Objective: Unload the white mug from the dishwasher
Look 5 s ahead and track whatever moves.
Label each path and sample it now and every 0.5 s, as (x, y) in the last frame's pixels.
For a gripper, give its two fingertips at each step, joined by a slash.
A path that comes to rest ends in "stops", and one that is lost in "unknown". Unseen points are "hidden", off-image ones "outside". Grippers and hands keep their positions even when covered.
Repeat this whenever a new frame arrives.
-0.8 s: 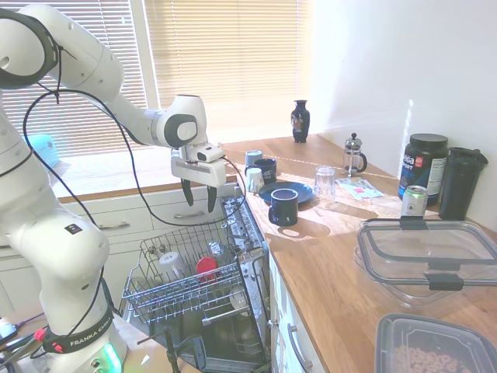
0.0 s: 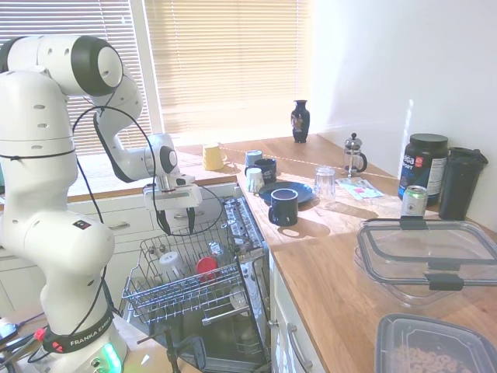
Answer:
white mug: (173, 266) (173, 266) (173, 266) (173, 266) (173, 266) (174, 266) (175, 265) (175, 261) (176, 248) (178, 225) (186, 200)
gripper: (192, 230)/(171, 232) (187, 248)/(166, 252) (183, 254)/(163, 260) (180, 265)/(160, 271) (184, 272)/(164, 278) (187, 275)/(170, 281) (179, 274)/(172, 276) (176, 273)/(174, 273) (174, 259)/(173, 259) (177, 236)/(176, 237) (186, 209)/(184, 209)

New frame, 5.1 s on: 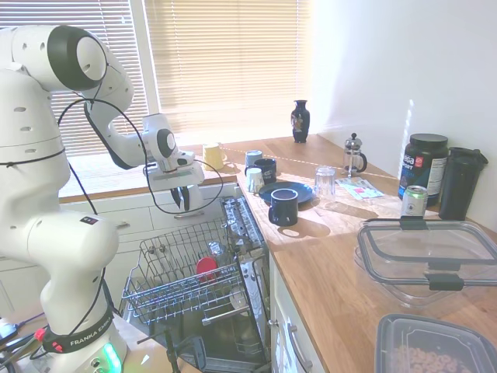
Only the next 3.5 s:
white mug: (189, 197) (205, 190) (214, 200) (238, 215) (261, 222) (284, 218) (300, 221) (313, 223)
gripper: (188, 207)/(187, 207) (202, 200)/(201, 200) (209, 210)/(208, 209) (232, 222)/(230, 222) (240, 236)/(239, 235) (270, 225)/(269, 224) (289, 227)/(288, 226) (304, 232)/(302, 231)

